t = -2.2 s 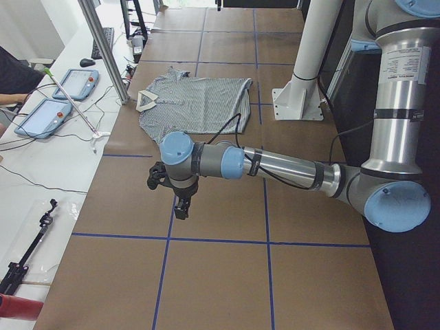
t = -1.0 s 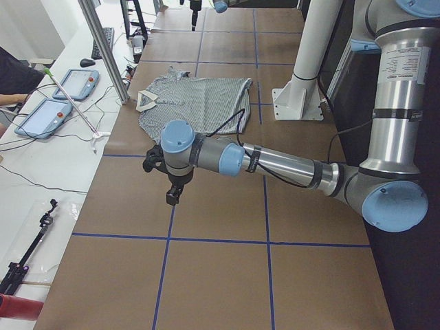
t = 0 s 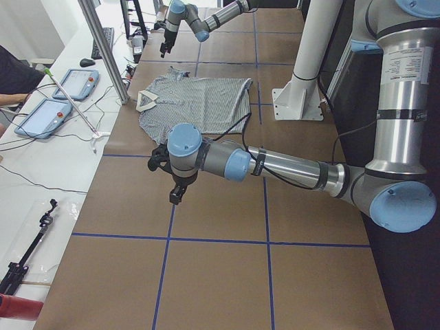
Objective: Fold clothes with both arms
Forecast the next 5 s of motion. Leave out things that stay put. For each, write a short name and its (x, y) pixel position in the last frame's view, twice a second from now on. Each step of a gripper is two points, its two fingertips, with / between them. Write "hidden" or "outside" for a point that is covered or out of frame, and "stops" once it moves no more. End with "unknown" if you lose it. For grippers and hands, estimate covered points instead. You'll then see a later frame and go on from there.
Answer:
robot's right gripper: (164, 60)/(170, 56) (166, 66)/(172, 62) (169, 69)/(174, 65) (172, 69)/(173, 68) (172, 69)/(172, 69) (171, 67)/(173, 65) (170, 66)/(172, 62) (172, 68)/(171, 63) (172, 70)/(170, 66) stops

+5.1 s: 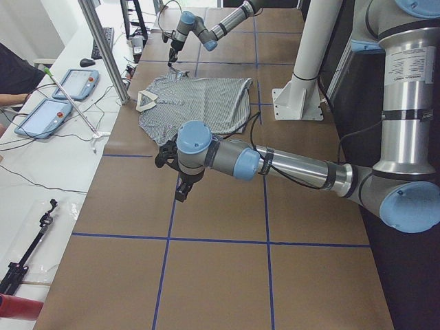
robot's left gripper: (184, 197)/(196, 176) (184, 197)/(196, 177) (184, 196)/(196, 175) (184, 195)/(196, 174) (173, 193)/(187, 173) (150, 186)/(162, 167) (158, 151)/(165, 134) (156, 145)/(162, 133) (157, 149)/(162, 139) (157, 148)/(161, 141) (158, 134)/(158, 134)
robot's right gripper: (170, 68)/(170, 68) (178, 73)/(178, 73) (171, 86)/(171, 86) (171, 93)/(171, 90) (167, 86)/(168, 78) (178, 68)/(179, 62) (189, 50)/(190, 46) (192, 42)/(194, 39) stops

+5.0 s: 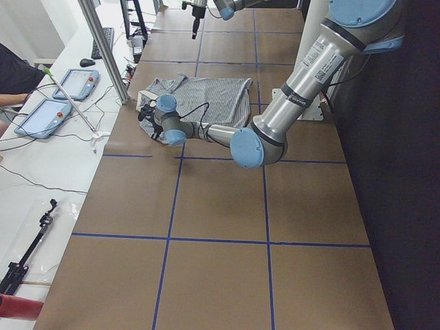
robot's left gripper: (158, 136)/(158, 136) (166, 113)/(166, 113) (165, 109)/(165, 109) (168, 106)/(171, 99) (181, 111)/(184, 99) (181, 114)/(185, 102) (181, 115)/(185, 103) (181, 117)/(185, 104) (181, 117)/(185, 105) (181, 117)/(184, 105) (195, 119)/(197, 106)
robot's right gripper: (194, 41)/(195, 38) (194, 42)/(195, 39) (194, 43)/(195, 40) (194, 48)/(197, 46) (222, 70)/(227, 66) (246, 80)/(252, 76) (248, 81)/(254, 77) (248, 81)/(253, 78) (246, 81)/(250, 79) (248, 81)/(249, 81) (248, 78)/(249, 78)

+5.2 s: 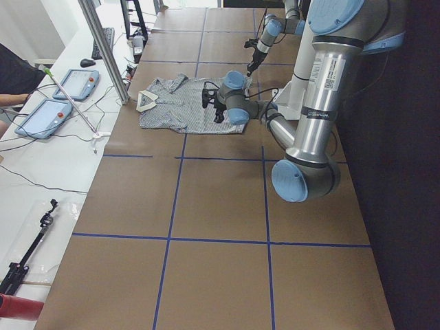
striped polo shirt: (195, 105) (195, 105) (195, 105) (195, 105) (195, 105) (196, 104) (197, 103) (197, 102) (194, 103) (190, 103) (186, 104)
robot's left gripper: (216, 121)/(215, 109) (242, 127)/(239, 116) (244, 132)/(242, 120) (243, 133)/(241, 123) (243, 134)/(241, 125) (241, 130)/(240, 127) (243, 116)/(243, 115) (251, 107)/(251, 107) (237, 104)/(237, 104) (194, 114)/(194, 114) (171, 119)/(171, 119)
robot's right gripper: (248, 77)/(249, 77) (248, 77)/(248, 77) (248, 77)/(248, 77) (248, 77)/(248, 77) (248, 77)/(248, 77) (248, 77)/(248, 77) (249, 74)/(249, 74) (253, 63)/(253, 63) (236, 60)/(236, 60) (197, 62)/(198, 62) (171, 69)/(171, 69)

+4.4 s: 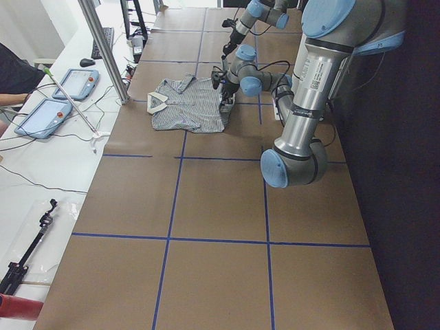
striped polo shirt: (191, 103) (187, 104) (182, 105) (179, 105) (179, 105) (179, 106) (179, 106) (179, 106) (179, 106) (180, 105) (187, 101)
robot's left gripper: (201, 111)/(201, 111) (173, 119)/(173, 119) (165, 124)/(165, 124) (162, 128)/(162, 128) (161, 130)/(161, 127) (156, 131)/(157, 123) stops
robot's right gripper: (204, 62)/(204, 62) (174, 68)/(174, 68) (167, 71)/(167, 71) (166, 74)/(166, 73) (165, 75)/(168, 73) (177, 73)/(182, 70) (198, 76)/(204, 74) (202, 79)/(208, 76) (203, 80)/(208, 78) (206, 80)/(206, 80) (215, 74)/(215, 74)

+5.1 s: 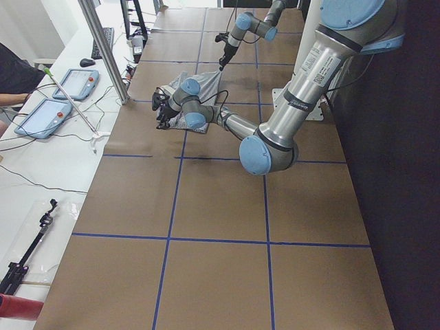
striped polo shirt: (188, 100) (218, 92) (237, 86) (236, 87) (235, 87) (235, 88) (234, 88) (234, 89) (220, 94) (204, 100) (202, 102)
robot's left gripper: (158, 129)/(159, 120) (168, 118)/(169, 110) (200, 111)/(199, 102) (227, 113)/(226, 104) (231, 118)/(229, 110) (229, 118)/(227, 112) (228, 117)/(227, 114) (221, 116)/(221, 116) (183, 112)/(183, 112) (160, 109)/(160, 109) (161, 109)/(161, 101)
robot's right gripper: (222, 71)/(222, 71) (264, 63)/(264, 63) (273, 62)/(275, 59) (247, 54)/(255, 50) (243, 55)/(252, 51) (243, 56)/(252, 51) (243, 56)/(251, 52) (242, 57)/(251, 52) (237, 54)/(246, 51) (231, 51)/(240, 49) (222, 61)/(231, 58)

